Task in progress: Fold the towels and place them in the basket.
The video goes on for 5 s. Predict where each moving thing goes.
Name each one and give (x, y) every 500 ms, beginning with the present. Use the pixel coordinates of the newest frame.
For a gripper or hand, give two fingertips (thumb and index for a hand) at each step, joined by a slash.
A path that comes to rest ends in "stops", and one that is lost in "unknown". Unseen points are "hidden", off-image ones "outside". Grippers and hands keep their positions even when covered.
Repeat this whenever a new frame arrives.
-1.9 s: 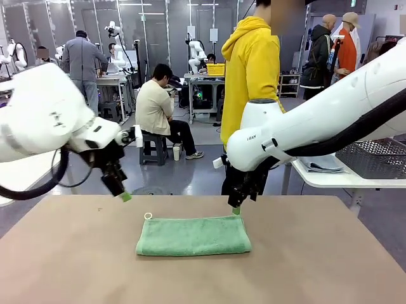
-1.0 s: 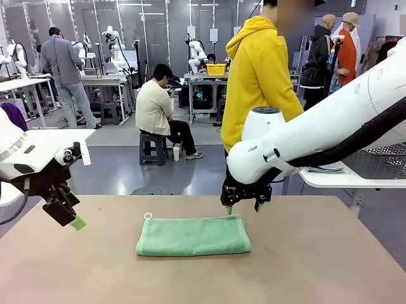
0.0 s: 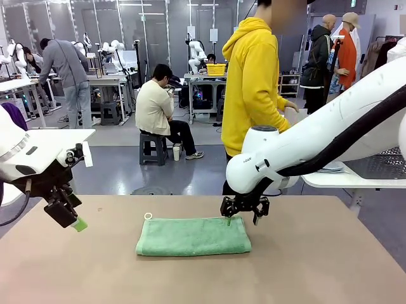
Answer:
light green towel: (193, 236) (193, 236) (196, 236) (201, 235) (207, 233) (211, 232) (207, 231) (197, 231) (193, 232) (191, 233) (189, 234)
hand on the left: outside outside outside outside outside (327, 162)/(324, 168) (327, 161)/(331, 169) (276, 167)/(274, 176) (266, 168)/(262, 175) (270, 167)/(266, 173) (274, 166)/(270, 170)
robot's right gripper: (254, 224)/(229, 224) (253, 228)/(228, 227) (244, 229)/(237, 228) (241, 227)/(236, 227) (239, 226)/(238, 226) (249, 211)/(248, 211) (227, 202)/(225, 202) (198, 205)/(197, 205) (185, 212)/(183, 212) (188, 217)/(171, 217) (187, 211)/(166, 210)

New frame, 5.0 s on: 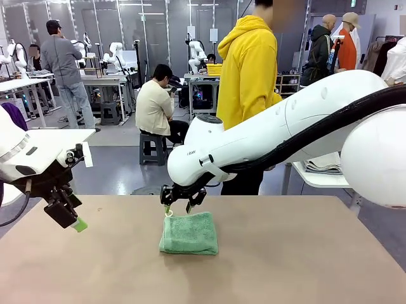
light blue towel: hidden hidden hidden (285, 93) (256, 111) (242, 123) (240, 131) (243, 141) (238, 152) (228, 159) (216, 167)
hand on the left: (274, 166)/(270, 170) (268, 176)/(263, 182) outside outside outside outside (236, 116)/(234, 127) (241, 117)/(238, 127) (231, 126)/(229, 134) (215, 135)/(213, 142) (199, 146)/(197, 151)
hand on the right: outside outside (296, 89)/(301, 88) (281, 82)/(285, 82) (260, 93)/(259, 100) (245, 103)/(243, 109) (241, 112)/(240, 118) (240, 119)/(241, 126) (241, 126)/(241, 134) (238, 139)/(239, 145) (235, 149)/(237, 155)
robot's right gripper: (187, 211)/(166, 210) (191, 209)/(166, 207) (190, 209)/(165, 207) (190, 209)/(165, 208) (190, 209)/(165, 208) (195, 207)/(170, 204) (222, 211)/(200, 201) (228, 224)/(210, 211) (223, 236)/(207, 220) (218, 237)/(202, 220) (205, 233)/(199, 226)

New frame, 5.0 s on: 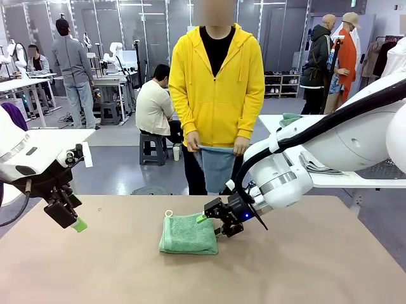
light green towel: (189, 234) (184, 233) (183, 233) (183, 233) (193, 231) (236, 225) (278, 225) (308, 230) (322, 230) stops
light blue towel: (216, 167) (212, 173) (214, 174) stops
hand on the left: (199, 146)/(197, 151) (194, 151)/(191, 156) stops
robot's right gripper: (205, 233)/(199, 226) (200, 230)/(200, 230) (201, 231)/(200, 230) (201, 231)/(200, 230) (206, 229)/(205, 228) (251, 219)/(250, 218) (297, 220)/(296, 219) (325, 226)/(323, 225) (341, 226)/(339, 225) (352, 226)/(332, 219) (357, 219)/(332, 211)

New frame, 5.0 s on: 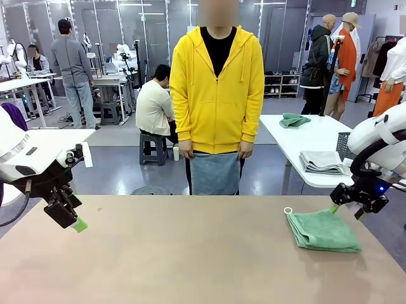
light blue towel: (215, 176) (210, 177) (208, 177) (212, 177) (216, 176) (214, 176) (201, 179) (197, 187) (193, 166) (194, 208) (188, 245)
hand on the left: (193, 153)/(191, 158) (188, 155)/(185, 159) (185, 155)/(183, 159) (190, 154)/(188, 159) (194, 153)/(192, 158) (192, 153)/(190, 158) (176, 156)/(173, 161) (168, 161)/(165, 164) (150, 118)/(145, 123) (147, 157)/(145, 167) (148, 201)/(147, 212)
hand on the right: (239, 153)/(240, 158) (234, 155)/(235, 160) (232, 155)/(233, 160) (236, 154)/(237, 159) (240, 153)/(241, 158) (239, 153)/(240, 158) (222, 156)/(224, 161) (221, 165)/(225, 169) (235, 125)/(243, 129) (239, 170)/(250, 174) (230, 219)/(240, 222)
robot's left gripper: (83, 228)/(79, 206) (83, 228)/(79, 206) (83, 228)/(79, 206) (83, 228)/(79, 206) (83, 228)/(79, 206) (83, 228)/(79, 205) (71, 201)/(64, 183) (51, 194)/(42, 179) (46, 199)/(36, 185) stops
robot's right gripper: (357, 219)/(332, 211) (356, 214)/(330, 206) (357, 214)/(331, 207) (357, 214)/(331, 207) (357, 214)/(331, 207) (357, 213)/(331, 206) (354, 179)/(330, 183) (327, 162)/(306, 177) (327, 167)/(309, 183) stops

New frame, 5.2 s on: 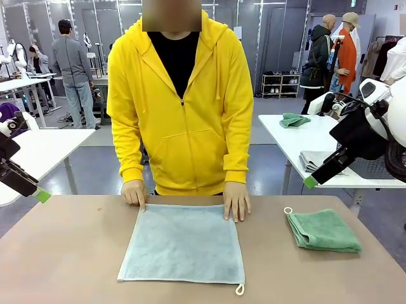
dark green towel: (294, 120) (294, 120) (294, 120) (294, 120) hidden hidden (294, 119) (283, 120) (288, 123) (294, 127) (294, 132)
hand on the left: (145, 200)/(143, 211) (184, 180)/(179, 184) (222, 167)/(220, 175) (246, 165)/(243, 172) outside outside (277, 127)/(273, 134) (284, 105)/(283, 115) (283, 114)/(282, 124) (285, 127)/(283, 136) (303, 120)/(301, 129)
hand on the right: (226, 219)/(236, 222) (235, 181)/(246, 190) (241, 154)/(243, 158) (240, 142)/(243, 146) (260, 127)/(263, 131) (279, 113)/(282, 115) (289, 110)/(294, 110) (278, 99)/(284, 98) (277, 102)/(282, 103) (279, 105)/(284, 106) (286, 107)/(292, 106)
robot's left gripper: (46, 199)/(37, 185) (46, 199)/(37, 185) (51, 202)/(42, 186) (81, 234)/(88, 203) (85, 245)/(99, 214) (109, 264)/(118, 235) (116, 279)/(124, 250) (121, 280)/(127, 252) (124, 280)/(129, 253) (124, 286)/(129, 259) (121, 289)/(127, 262)
robot's right gripper: (326, 167)/(308, 183) (326, 167)/(308, 183) (320, 168)/(303, 186) (281, 186)/(279, 220) (269, 207)/(271, 241) (252, 233)/(252, 265) (249, 247)/(246, 278) (246, 254)/(244, 284) (243, 259)/(243, 290) (243, 259)/(242, 289) (242, 263)/(242, 293)

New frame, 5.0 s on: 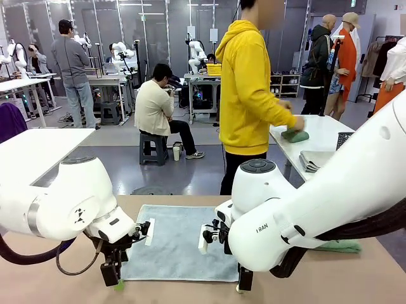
light blue towel: (183, 244) (183, 244) (183, 244) (183, 244) (182, 242) (182, 237) (182, 233) (182, 229) (183, 227) stops
dark green towel: (294, 132) (339, 108) (320, 126) (297, 137) (298, 133) (300, 128) (301, 122) hidden hidden hidden hidden
hand on the left: (303, 120)/(301, 129) (346, 89)/(345, 97) (310, 119)/(308, 126) (306, 135)/(303, 143) outside outside outside outside outside outside outside
hand on the right: (286, 107)/(292, 106) (319, 80)/(326, 83) outside outside outside outside (302, 113)/(308, 116) outside outside outside outside
robot's left gripper: (121, 289)/(127, 262) (124, 280)/(125, 278) (125, 276)/(125, 273) (126, 276)/(126, 273) (125, 268)/(125, 266) (125, 266)/(125, 264) (125, 255)/(125, 253) (132, 220)/(132, 219) (132, 215)/(132, 214) stops
robot's right gripper: (242, 263)/(242, 293) (241, 274)/(241, 290) (240, 273)/(240, 286) (239, 274)/(239, 277) (233, 259)/(233, 262) (233, 256)/(233, 259) (230, 238)/(230, 240) (227, 207)/(227, 209) (226, 204)/(226, 206) (227, 201)/(227, 202) (227, 205)/(227, 207)

